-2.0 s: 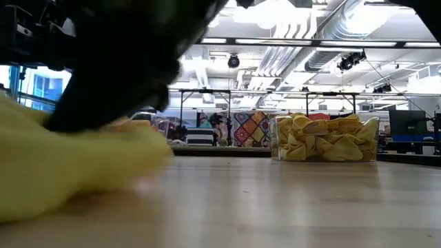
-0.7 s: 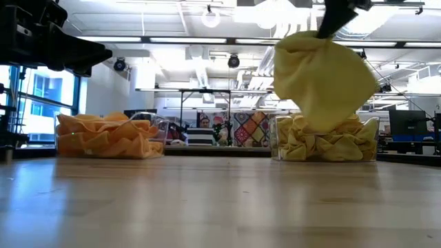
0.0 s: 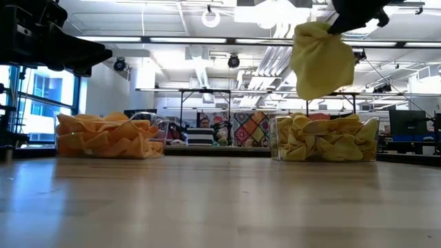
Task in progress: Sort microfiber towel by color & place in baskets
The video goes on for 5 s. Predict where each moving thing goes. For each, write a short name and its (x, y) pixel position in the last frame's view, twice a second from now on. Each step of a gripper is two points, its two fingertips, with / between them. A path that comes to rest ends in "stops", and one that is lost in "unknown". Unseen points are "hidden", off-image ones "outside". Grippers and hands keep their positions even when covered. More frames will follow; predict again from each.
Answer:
yellow microfiber towel: (322, 60) (316, 99) (318, 114) (319, 127) (320, 131) (318, 125) (318, 120) (317, 122) (318, 126) (319, 124) (320, 122)
robot's right gripper: (330, 34)/(330, 34) (324, 77)/(324, 77) (324, 104)/(324, 104) (316, 138)/(316, 138) (319, 145)/(319, 145) (314, 131)/(320, 131) (317, 103)/(325, 105) (299, 118)/(308, 120) (302, 140)/(311, 141) (301, 104)/(310, 107) (298, 90)/(300, 92)

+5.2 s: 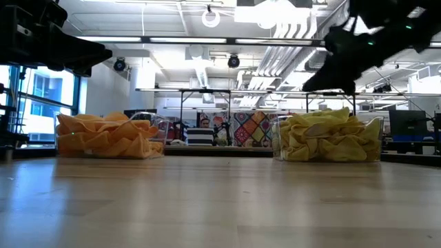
robot's right gripper: (302, 89)/(303, 89) (341, 123)/(340, 124) (361, 125)/(361, 125) (359, 96)/(359, 96) (358, 80)/(358, 80) (361, 86)/(361, 86) stops

